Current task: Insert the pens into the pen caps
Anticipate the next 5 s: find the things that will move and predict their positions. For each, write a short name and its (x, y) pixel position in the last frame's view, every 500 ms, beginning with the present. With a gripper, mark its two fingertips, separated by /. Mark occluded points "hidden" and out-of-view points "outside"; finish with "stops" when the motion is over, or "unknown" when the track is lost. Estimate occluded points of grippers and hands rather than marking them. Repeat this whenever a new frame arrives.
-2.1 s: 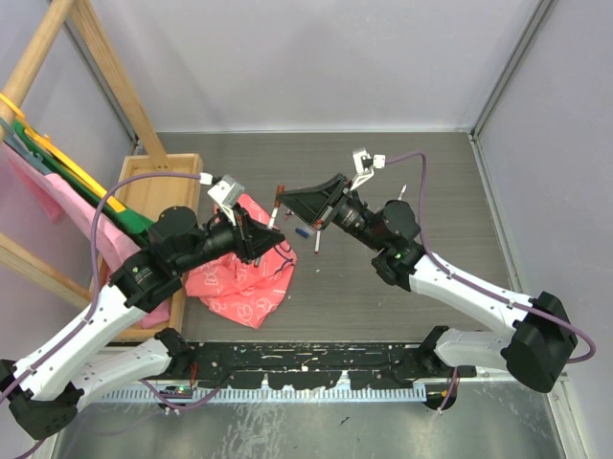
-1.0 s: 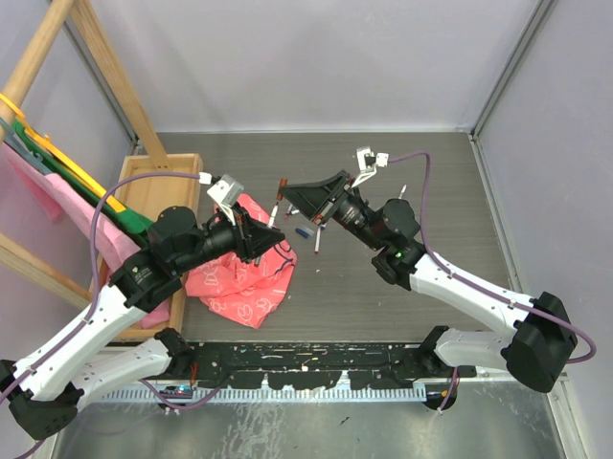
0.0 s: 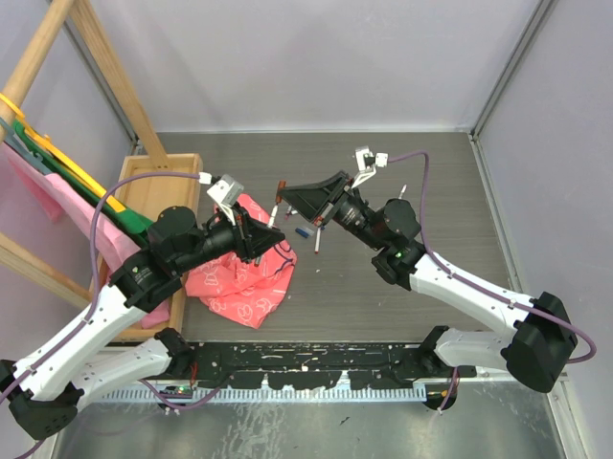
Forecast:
brown pen cap: (280, 192) (279, 196) (278, 201) (274, 198) (274, 201) (276, 206) (278, 208) (279, 206) (276, 218) (265, 231) (249, 238)
white pen with brown tip: (267, 234) (268, 232) (270, 229) (268, 225) (267, 229) (268, 233) (270, 234) (271, 231) (268, 242) (259, 256) (246, 261)
robot's left gripper: (281, 232)/(284, 234) (282, 230)/(285, 232) (284, 223)/(286, 225) (284, 221)/(286, 223) (280, 224)/(283, 226) (285, 229)/(287, 231) (286, 229)/(288, 232) (286, 225)/(288, 227) (285, 235)/(288, 237) (276, 249)/(278, 252) (260, 255)/(263, 258)
robot's right gripper: (280, 189)/(281, 188) (280, 194)/(281, 193) (277, 201)/(278, 200) (277, 208)/(279, 206) (287, 204)/(293, 198) (277, 191)/(286, 186) (275, 196)/(278, 195) (276, 196)/(278, 195) (274, 211)/(277, 210) (261, 225)/(264, 224) (244, 230)/(248, 228)

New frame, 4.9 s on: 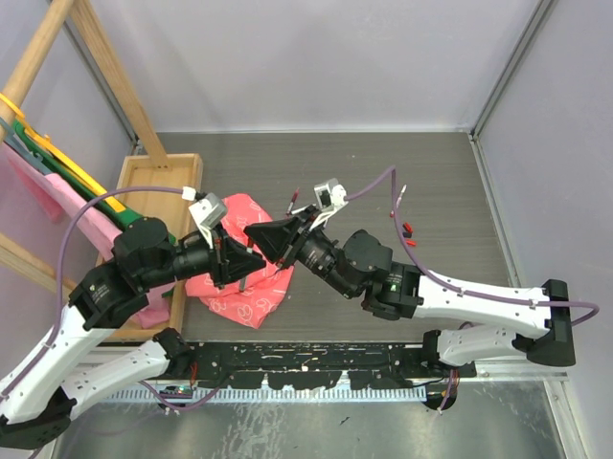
brown pen cap: (251, 239) (238, 231) (252, 233) (270, 230) (283, 224) hidden hidden hidden hidden hidden (306, 251)
white pen with brown tip: (247, 262) (235, 255) (248, 258) (265, 255) (296, 248) (314, 255) (306, 266) (303, 268) stops
robot's left gripper: (262, 255)/(264, 258) (253, 250)/(256, 253) (260, 254)/(263, 256) (274, 250)/(277, 251) (298, 237)/(302, 238) (322, 257)/(325, 257) (305, 265)/(309, 266) (303, 267)/(307, 267) (302, 266)/(308, 266) (299, 260)/(307, 260) (288, 242)/(296, 243)
robot's right gripper: (246, 230)/(250, 228) (249, 248)/(258, 239) (316, 252)/(331, 243) (335, 276)/(356, 265) (345, 275)/(368, 269) (363, 263)/(385, 265) (360, 268)/(382, 268) (357, 273)/(379, 273) (356, 273)/(378, 273) (357, 269)/(378, 269) (356, 257)/(378, 258)

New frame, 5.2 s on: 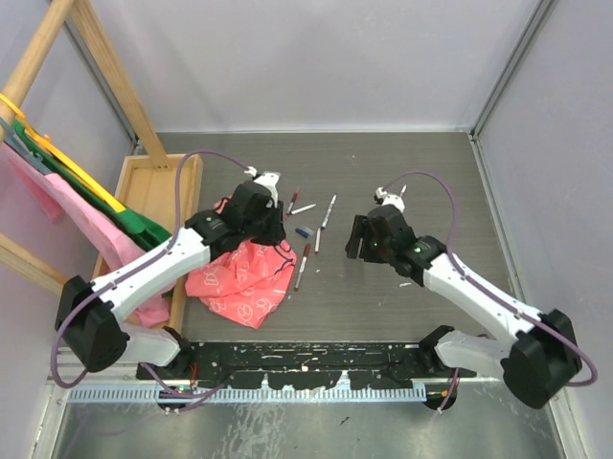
white pen with blue tip: (329, 212) (329, 212) (329, 212) (329, 212) (330, 212) (338, 215) (339, 206) (334, 199) (322, 197) (314, 197) (310, 201)
robot's left gripper: (277, 234)/(285, 235) (261, 223)/(273, 228) (257, 230)/(268, 235) (258, 234)/(268, 239) (257, 234)/(268, 239) (263, 231)/(274, 236) (290, 206)/(302, 212) (308, 202)/(318, 209) (310, 207)/(320, 214) (316, 209)/(317, 210) (312, 214)/(314, 215)
robot's right gripper: (348, 248)/(371, 251) (327, 214)/(348, 217) (321, 207)/(338, 209) (327, 209)/(337, 210) (330, 209)/(334, 210) (341, 210)/(344, 211) (340, 207)/(343, 207) (333, 194)/(335, 194) (322, 192)/(323, 192) (309, 195)/(310, 194) (311, 188)/(317, 187)

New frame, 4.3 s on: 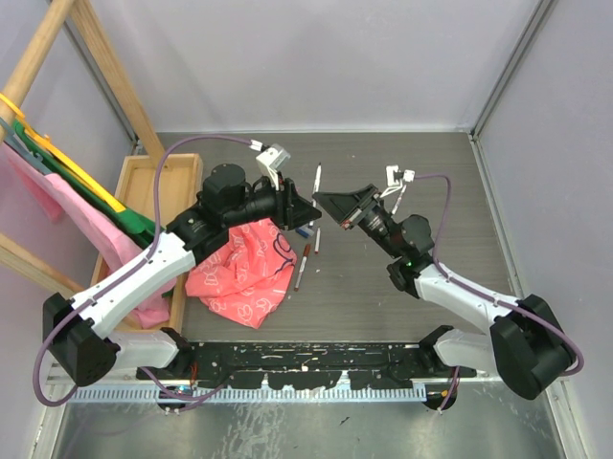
white pen with blue tip: (315, 195) (312, 199) (308, 204) (308, 207) (307, 210) (299, 206) (287, 197) (268, 187) (255, 182) stops
robot's left gripper: (313, 207)/(320, 212) (314, 209)/(316, 210) (311, 215)/(313, 217) (309, 217)/(312, 220) (306, 214)/(312, 219) (307, 214)/(309, 215) (289, 200)/(291, 201) (273, 189)/(275, 189) (257, 184)/(259, 185) stops
robot's right gripper: (314, 194)/(315, 194) (310, 194)/(312, 194) (310, 180)/(317, 180) (309, 187)/(310, 187) (307, 192)/(309, 192) (306, 194)/(309, 194) (319, 206)/(328, 206) (310, 226)/(318, 224) (298, 232)/(304, 230) stops

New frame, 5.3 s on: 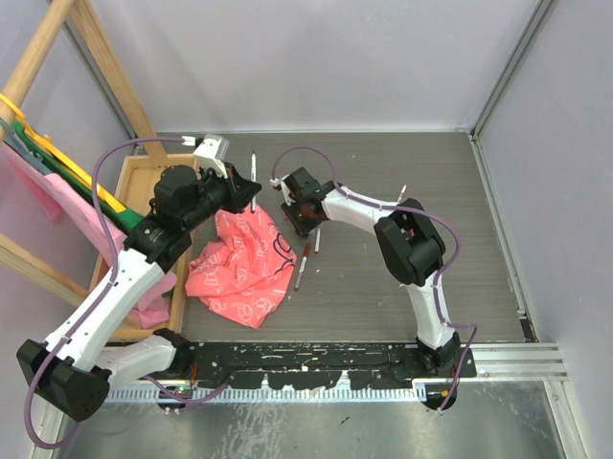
robot's right gripper: (299, 234)/(304, 230) (297, 234)/(300, 232) (303, 228)/(306, 226) (324, 259)/(326, 255) (327, 278)/(326, 274) (322, 292)/(319, 288) (323, 298)/(317, 291) (313, 296)/(307, 285) (308, 277)/(314, 267) (313, 258)/(328, 257) (319, 275)/(334, 282)

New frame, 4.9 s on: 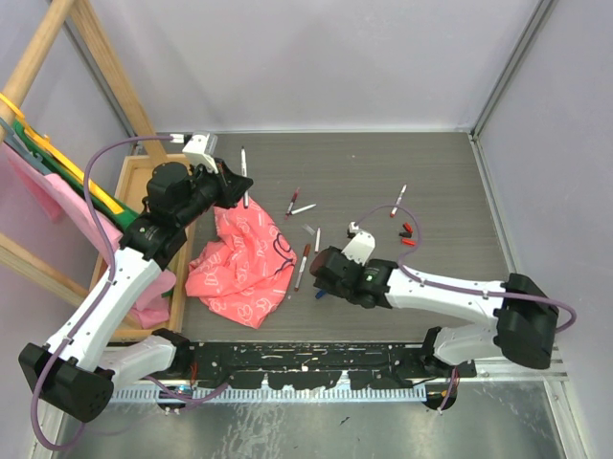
white pen with blue tip: (244, 177) (244, 177) (244, 177) (244, 177) (244, 177) (245, 177) (245, 177) (246, 177) (253, 179) (260, 179) (266, 181)
blue pen cap: (321, 294) hidden hidden hidden hidden (339, 275) (340, 276) (340, 276) (342, 273) hidden (336, 198)
robot's left gripper: (247, 179)/(249, 179) (247, 179)/(249, 179) (247, 179)/(249, 180) (247, 179)/(249, 180) (247, 179)/(249, 180) (247, 179)/(249, 180) (247, 179)/(250, 180) (247, 179)/(250, 180) (258, 186)/(260, 186) (264, 181)/(265, 181) (267, 181)/(268, 182)
robot's right gripper: (320, 277)/(336, 282) (318, 280)/(331, 288) (320, 288)/(331, 294) (321, 288)/(325, 290) (333, 271)/(337, 272) (338, 271)/(343, 272) (338, 273)/(345, 273) (338, 272)/(343, 272) (339, 255)/(344, 255) (339, 225)/(344, 225) (337, 193)/(341, 193)

